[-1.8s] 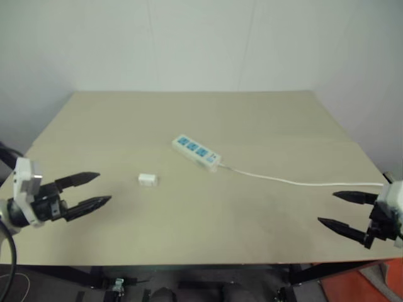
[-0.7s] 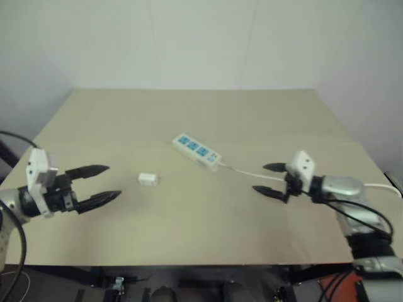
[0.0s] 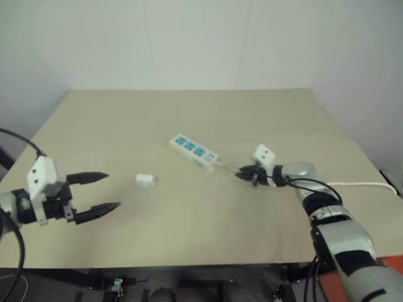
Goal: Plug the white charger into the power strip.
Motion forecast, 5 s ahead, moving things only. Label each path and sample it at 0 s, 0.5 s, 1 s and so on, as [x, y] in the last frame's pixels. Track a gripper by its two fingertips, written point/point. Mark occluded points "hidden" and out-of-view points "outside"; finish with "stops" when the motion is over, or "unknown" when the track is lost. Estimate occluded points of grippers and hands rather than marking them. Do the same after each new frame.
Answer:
white power strip with blue sockets: [195, 152] [202, 160] [213, 170] [213, 170] [213, 170] [212, 169] [216, 176] [215, 191] [212, 198] stops
left gripper: [109, 175]/[121, 203] [111, 173]/[122, 201] [117, 167]/[128, 195] [117, 166]/[127, 194] [118, 169]/[128, 197] [118, 168]/[129, 196] [122, 157]/[133, 186] [139, 153]/[143, 179] [151, 160]/[151, 182] [153, 171]/[154, 189] [149, 175]/[150, 194]
right gripper: [239, 169]/[235, 174] [247, 182]/[245, 186] [261, 181]/[254, 197] [243, 171]/[228, 188] [236, 174]/[222, 189] [232, 173]/[219, 186] [236, 177]/[225, 193] [238, 187]/[231, 208] [236, 191]/[230, 214] [234, 191]/[228, 214] [233, 191]/[226, 213]

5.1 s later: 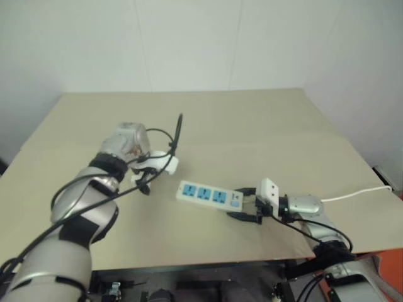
white power strip with blue sockets: [210, 196] [210, 196] [204, 199] [198, 202] [192, 204] stops
white charger: [140, 181] [141, 181] [157, 177] [174, 172] [189, 172] [199, 187] [201, 196] [202, 197] [202, 198] [201, 199] [201, 201]
left gripper: [149, 176]/[149, 194] [147, 178]/[147, 190] [164, 170]/[164, 181] [181, 162]/[181, 172] [196, 159]/[196, 168] [207, 175]/[207, 183] [210, 186]/[210, 194] [211, 186]/[211, 194] [210, 188]/[210, 197] [209, 191]/[209, 200] [209, 193]/[209, 204]
right gripper: [233, 191]/[226, 213] [233, 191]/[226, 213] [227, 191]/[222, 214] [220, 192]/[217, 215] [215, 192]/[213, 216] stops

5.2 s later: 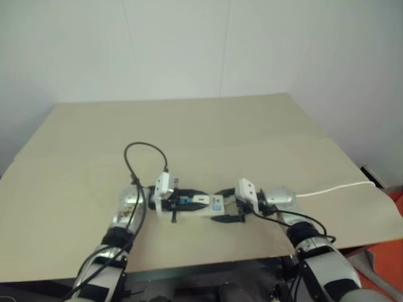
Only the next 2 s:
white power strip with blue sockets: [190, 206] [190, 208] [193, 207] [202, 207] [205, 206]
white charger: [201, 202] [201, 204] [204, 203] [213, 204] [216, 203]
left gripper: [209, 194]/[208, 205] [200, 189]/[202, 214] [168, 175]/[173, 199] [128, 181]/[135, 207] [122, 184]/[129, 210]
right gripper: [213, 194]/[210, 218] [213, 196]/[210, 220] [217, 196]/[214, 222] [258, 196]/[258, 225] [288, 198]/[288, 228]

